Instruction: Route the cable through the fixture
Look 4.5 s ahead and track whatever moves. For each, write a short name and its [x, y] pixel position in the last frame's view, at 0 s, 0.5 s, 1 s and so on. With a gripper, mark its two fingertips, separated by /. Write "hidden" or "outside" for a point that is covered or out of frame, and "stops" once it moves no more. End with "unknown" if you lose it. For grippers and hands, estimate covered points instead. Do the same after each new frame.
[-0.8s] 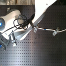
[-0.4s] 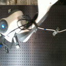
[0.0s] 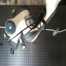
robot's right gripper: [21, 30]/[21, 29] [18, 27]/[19, 27] [18, 26]/[19, 25] [18, 24]/[18, 23] [16, 21]/[17, 21] [16, 21]/[16, 21] [16, 23]/[16, 22] [19, 26]/[19, 26] [20, 27]/[20, 27] [16, 28]/[16, 27]

